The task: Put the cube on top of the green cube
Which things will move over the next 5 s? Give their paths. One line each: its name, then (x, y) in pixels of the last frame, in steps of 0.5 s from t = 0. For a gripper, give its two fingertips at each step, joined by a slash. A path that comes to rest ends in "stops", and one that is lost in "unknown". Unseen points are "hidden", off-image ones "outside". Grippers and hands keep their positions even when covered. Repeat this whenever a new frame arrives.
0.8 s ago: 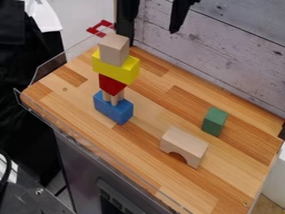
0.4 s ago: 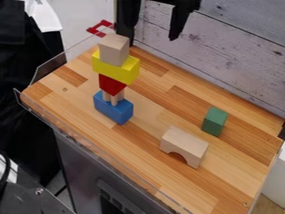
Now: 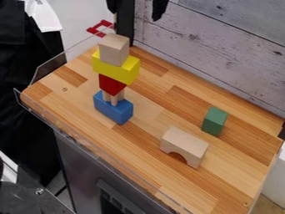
plain wooden cube: (114, 50) (114, 50) (113, 50) (133, 44) (152, 39) (181, 57) (214, 89) (219, 99) (218, 106) (217, 110) (220, 109)
black robot gripper: (113, 13)/(155, 20) (103, 32)/(142, 39) (93, 50)/(128, 57) (114, 46)/(147, 53) (135, 41)/(166, 49) (164, 57)/(194, 65) (198, 89)/(226, 99) (203, 99)/(231, 108) (204, 106)/(230, 116) (202, 108)/(230, 118) (197, 101)/(236, 114)

